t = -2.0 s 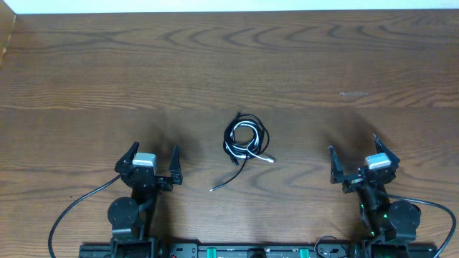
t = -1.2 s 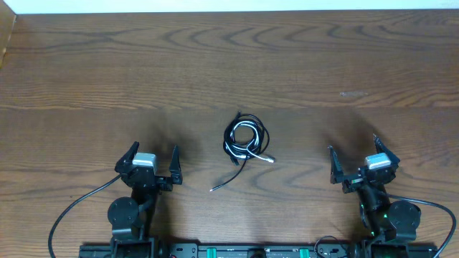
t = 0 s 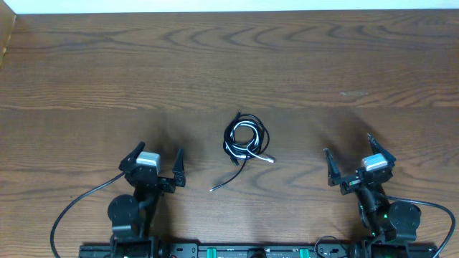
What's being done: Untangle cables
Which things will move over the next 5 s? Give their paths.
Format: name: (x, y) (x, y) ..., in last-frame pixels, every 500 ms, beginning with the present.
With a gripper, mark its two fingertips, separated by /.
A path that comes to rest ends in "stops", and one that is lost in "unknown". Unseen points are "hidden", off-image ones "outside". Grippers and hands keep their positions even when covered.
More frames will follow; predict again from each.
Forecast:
black cable: (245, 140) (245, 140) (245, 140) (245, 140) (245, 140) (247, 139) (247, 128) (244, 102) (244, 74) (252, 79) (252, 72)
white cable: (245, 142) (245, 142) (245, 142) (245, 142) (246, 142) (248, 141) (248, 133) (249, 115) (252, 90) (258, 95) (255, 83)
robot's left gripper: (147, 143)/(183, 150) (158, 105)/(192, 115) (204, 101)/(231, 113) (210, 121)/(229, 123) (225, 132)/(233, 132) (236, 137)/(238, 137) (241, 103)/(242, 103) (244, 78)/(245, 78) (249, 46)/(249, 46) (250, 32)/(250, 32) (251, 33)/(251, 32)
robot's right gripper: (328, 151)/(366, 139) (326, 146)/(364, 132) (323, 123)/(356, 113) (313, 109)/(332, 106) (312, 112)/(327, 112) (311, 113)/(328, 113) (299, 103)/(314, 101) (276, 93)/(289, 88) (269, 97)/(284, 90) (270, 92)/(284, 92) (259, 88)/(268, 90)

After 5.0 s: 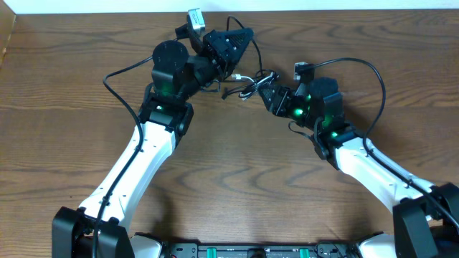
black cable: (252, 72) (243, 83) (235, 94) (228, 103) (227, 106) (229, 103) (232, 98) (234, 92) (235, 87) (235, 84) (228, 82)
white cable: (255, 83) (249, 97) (243, 111) (238, 122) (238, 125) (239, 126) (240, 126) (241, 116) (243, 104) (243, 98) (239, 95)
robot's left gripper: (251, 33)/(251, 32) (252, 35)/(252, 34) (220, 68)/(221, 67) (198, 97)/(202, 97) (205, 104)/(228, 105) (230, 108)/(248, 113) (229, 111)/(240, 114) (231, 115)/(232, 115) (233, 72)/(234, 72) (234, 76)/(235, 75) (234, 76)/(235, 76)
robot's right gripper: (259, 88)/(268, 90) (261, 88)/(261, 88) (292, 98)/(292, 98) (306, 93)/(306, 93) (301, 94)/(311, 94) (301, 94)/(313, 94) (293, 97)/(304, 97) (286, 98)/(297, 98) (273, 91)/(283, 90) (261, 87)/(271, 83) (240, 90)/(243, 90)

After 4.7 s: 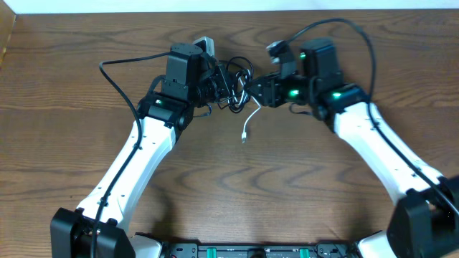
black cable: (235, 84) (223, 81) (212, 79) (208, 85) (204, 90) (213, 95) (220, 95) (227, 88) (233, 88) (242, 89) (246, 88)
white cable: (242, 97) (236, 94) (229, 91) (224, 96) (218, 101) (225, 107) (230, 104) (244, 91) (259, 91) (269, 94) (269, 94)
robot's left gripper: (234, 76)/(235, 75) (232, 75)/(233, 75) (171, 71)/(173, 70) (166, 74)/(168, 73) (199, 73)/(200, 72) (214, 78)/(215, 77) (217, 80)/(218, 80) (186, 106)/(188, 105) (193, 127)/(194, 126) (197, 109)/(208, 106) (208, 83)/(224, 82)
robot's right gripper: (245, 88)/(255, 85) (244, 88)/(244, 88) (291, 90)/(291, 90) (292, 86)/(292, 86) (239, 93)/(254, 85) (228, 100)/(242, 89) (236, 93)/(236, 93) (262, 82)/(262, 82) (274, 71)/(274, 71) (283, 76)/(283, 76) (280, 78)/(280, 78)

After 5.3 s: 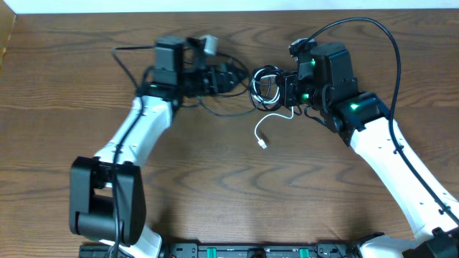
black cable: (247, 89) (254, 93) (260, 96) (272, 102) (273, 104) (275, 105) (275, 105) (274, 105) (274, 105) (263, 87) (268, 91)
white cable: (268, 95) (273, 105) (278, 114) (291, 121) (293, 122) (293, 122) (293, 122) (293, 122) (293, 122) (277, 110) (276, 103)
robot's left gripper: (230, 75)/(246, 74) (246, 84)/(261, 82) (258, 83)/(259, 83) (249, 88)/(250, 88) (202, 107)/(227, 111) (234, 75)/(256, 84) (273, 106)/(291, 113) (273, 108)/(283, 111) (276, 109)/(277, 109) (267, 88)/(269, 88) (272, 83)/(273, 83)
robot's right gripper: (278, 79)/(278, 79) (277, 80)/(277, 80) (274, 79)/(277, 79) (283, 85)/(291, 85) (284, 84)/(297, 85) (300, 80)/(314, 82) (315, 84)/(329, 87) (315, 86)/(329, 89) (309, 87)/(324, 90) (291, 81)/(304, 82) (280, 80)/(292, 80)

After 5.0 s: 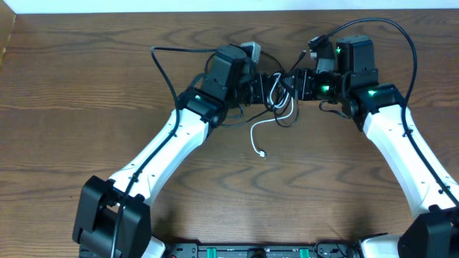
black cable: (269, 92) (258, 91) (255, 91) (252, 92) (253, 94) (254, 95) (235, 93) (205, 92) (215, 88) (221, 100) (220, 101)
white cable: (276, 102) (271, 99) (261, 93) (252, 87) (253, 92) (260, 94) (246, 90) (211, 93) (231, 82) (233, 102) (232, 102)
robot's left gripper: (272, 82)/(273, 82) (278, 76)/(279, 76) (282, 58)/(283, 58) (257, 28)/(257, 27) (255, 29)/(255, 29) (197, 58)/(198, 57) (174, 77)/(175, 77) (177, 73)/(178, 73) (210, 43)/(210, 43) (229, 54)/(229, 53) (229, 54)/(229, 54)
robot's right gripper: (280, 80)/(292, 80) (270, 73)/(280, 74) (267, 76)/(275, 78) (271, 82)/(279, 85) (273, 82)/(273, 82) (305, 96)/(305, 96) (344, 76)/(344, 76) (337, 70)/(346, 71) (279, 67)/(296, 63) (239, 73)/(254, 66) (235, 80)/(247, 68)

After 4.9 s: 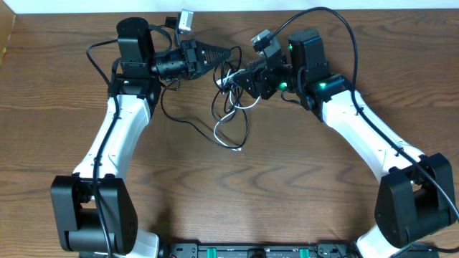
black cable: (220, 101) (219, 102) (213, 100) (220, 102) (216, 106) (212, 103) (213, 103) (213, 103) (216, 100) (219, 94) (219, 92)
white cable: (232, 102) (230, 103) (219, 102) (226, 102) (219, 105) (213, 106) (215, 107) (217, 109) (222, 102) (230, 89) (231, 85)
robot's left gripper: (229, 54)/(229, 54) (229, 55)/(229, 54) (229, 56)/(229, 56) (209, 55)/(209, 54) (193, 86)/(199, 82) (182, 92)/(196, 88) (202, 99)/(215, 100) (207, 104)/(217, 104) (222, 104)/(223, 104) (232, 77)/(233, 77) (232, 74)/(233, 74)
robot's right gripper: (235, 79)/(248, 69) (226, 84)/(233, 71) (226, 74)/(226, 74) (251, 73)/(251, 73) (259, 77)/(259, 77) (264, 80)/(264, 80) (267, 84)/(272, 82) (267, 85)/(273, 82) (267, 85)/(273, 82) (254, 77)/(260, 73) (245, 80)/(252, 74)

